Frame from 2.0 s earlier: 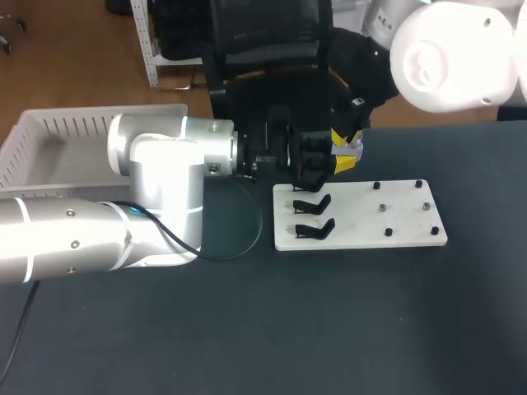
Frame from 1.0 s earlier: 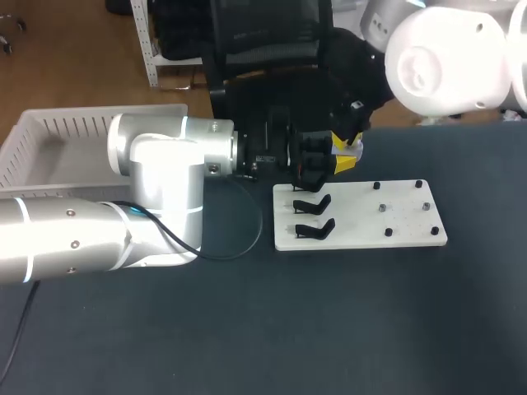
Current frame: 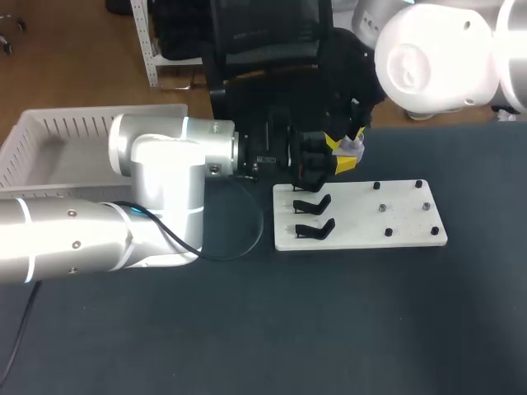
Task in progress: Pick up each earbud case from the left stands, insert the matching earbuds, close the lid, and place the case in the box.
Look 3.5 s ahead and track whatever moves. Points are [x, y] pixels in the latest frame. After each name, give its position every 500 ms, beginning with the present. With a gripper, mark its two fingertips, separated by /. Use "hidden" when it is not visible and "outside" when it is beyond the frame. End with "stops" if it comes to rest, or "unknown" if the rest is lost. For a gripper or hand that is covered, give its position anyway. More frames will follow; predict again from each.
purple earbud case: [348, 147] [348, 146] [348, 146] [346, 145] [336, 138] [278, 118] [177, 110] [128, 133]
robot's left gripper: [353, 151]/[355, 160] [353, 150]/[354, 159] [353, 150]/[354, 159] [353, 151]/[354, 160] [352, 150]/[354, 159] [283, 114]/[286, 124] [169, 106]/[173, 115] [132, 139]/[138, 147]
robot's right gripper: [336, 147]/[351, 138] [333, 123]/[349, 114] [347, 115]/[364, 110] [349, 128]/[366, 124] [358, 126]/[377, 123] [393, 133]/[432, 134] [387, 140]/[436, 140] [385, 136]/[435, 133]

